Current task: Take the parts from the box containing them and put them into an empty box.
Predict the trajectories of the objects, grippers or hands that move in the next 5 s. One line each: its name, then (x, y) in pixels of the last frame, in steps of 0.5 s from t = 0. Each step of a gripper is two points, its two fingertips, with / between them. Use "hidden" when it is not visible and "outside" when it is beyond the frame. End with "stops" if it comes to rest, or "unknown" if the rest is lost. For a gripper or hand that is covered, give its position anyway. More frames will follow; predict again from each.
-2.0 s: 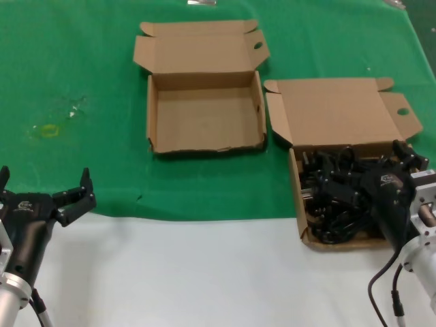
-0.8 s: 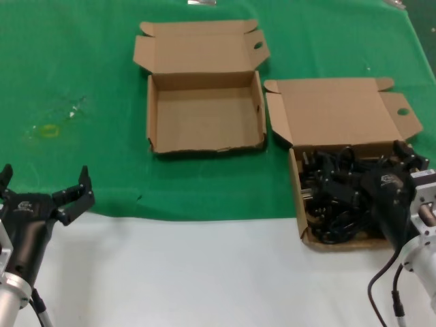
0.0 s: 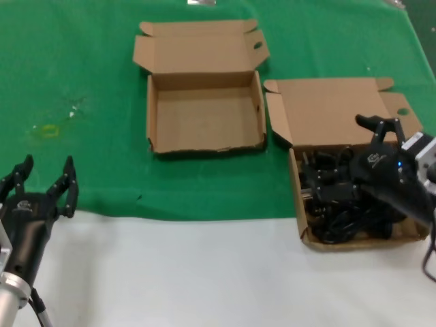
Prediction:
bundled black power cord: (355, 178) (355, 178) (355, 178) (355, 178) (355, 178) (355, 178) (354, 173) (346, 146) (307, 119) (262, 104) (227, 97)
robot's left gripper: (24, 165)/(67, 164) (37, 162)/(56, 162) (44, 162)/(50, 161) stops
robot's right gripper: (307, 164)/(359, 119) (331, 217)/(344, 148) (367, 211)/(356, 146) (366, 198)/(353, 137) (357, 195)/(348, 146) (355, 191)/(349, 159) (351, 180)/(350, 167) (346, 153)/(344, 143) (300, 123)/(298, 113) (255, 108)/(254, 98) (220, 103)/(220, 93)

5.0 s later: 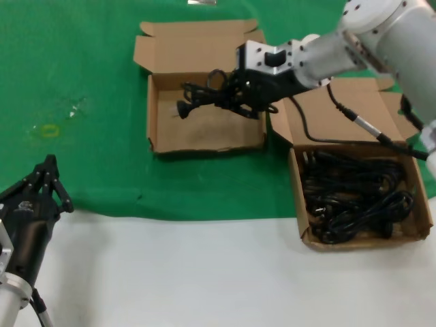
bundled black power cord: (227, 97) (211, 95) (213, 99) (215, 117) (215, 121) stops
robot's left gripper: (44, 162)/(49, 161) (44, 162)/(49, 161) (44, 162)/(49, 161) (44, 162)/(49, 161) (43, 162)/(50, 161) (36, 163)/(57, 162) (20, 167)/(70, 165) (8, 171)/(79, 169) (3, 173)/(82, 171) stops
robot's right gripper: (220, 103)/(220, 93) (204, 102)/(204, 93) (205, 106)/(206, 96) (204, 106)/(205, 90) (203, 117)/(205, 83) (177, 156)/(190, 105) (165, 174)/(196, 123) (187, 171)/(233, 131) (242, 164)/(298, 137) (315, 159)/(380, 145) (324, 159)/(390, 145)

